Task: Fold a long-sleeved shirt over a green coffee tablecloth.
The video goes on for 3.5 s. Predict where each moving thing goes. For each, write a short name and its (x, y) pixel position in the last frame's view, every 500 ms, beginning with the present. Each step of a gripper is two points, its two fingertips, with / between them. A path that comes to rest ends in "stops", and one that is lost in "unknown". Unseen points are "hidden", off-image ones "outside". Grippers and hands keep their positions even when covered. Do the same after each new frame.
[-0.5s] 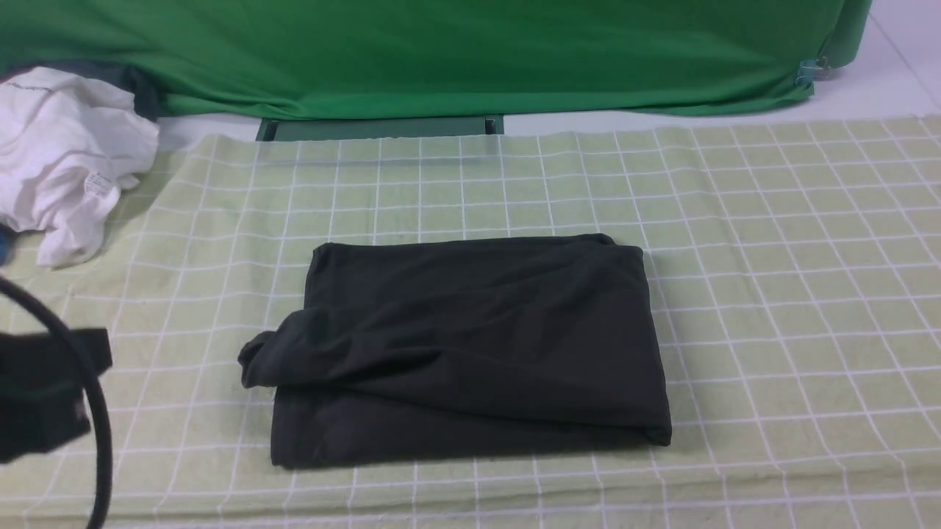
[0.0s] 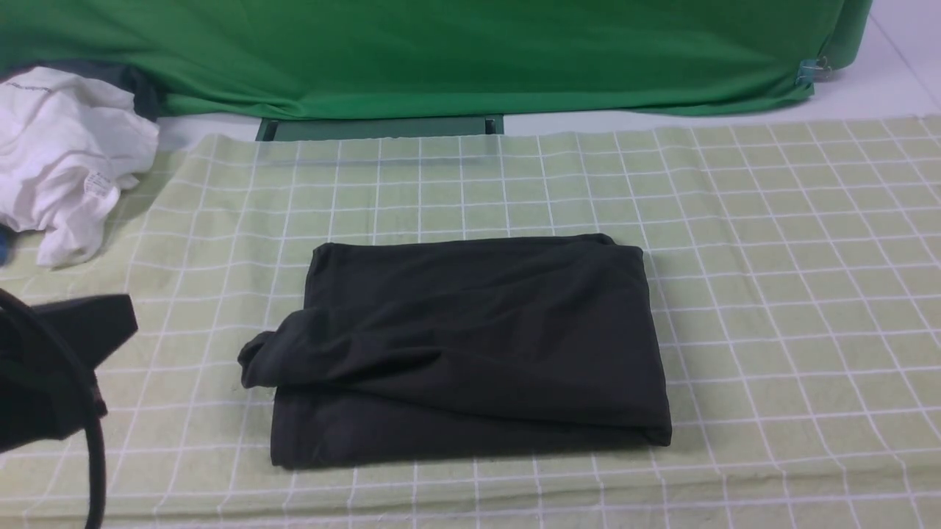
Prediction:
robot's left gripper: (114, 312)/(117, 312) (73, 292)/(75, 292) (6, 222)/(9, 222) outside outside (27, 444)/(29, 444) stops

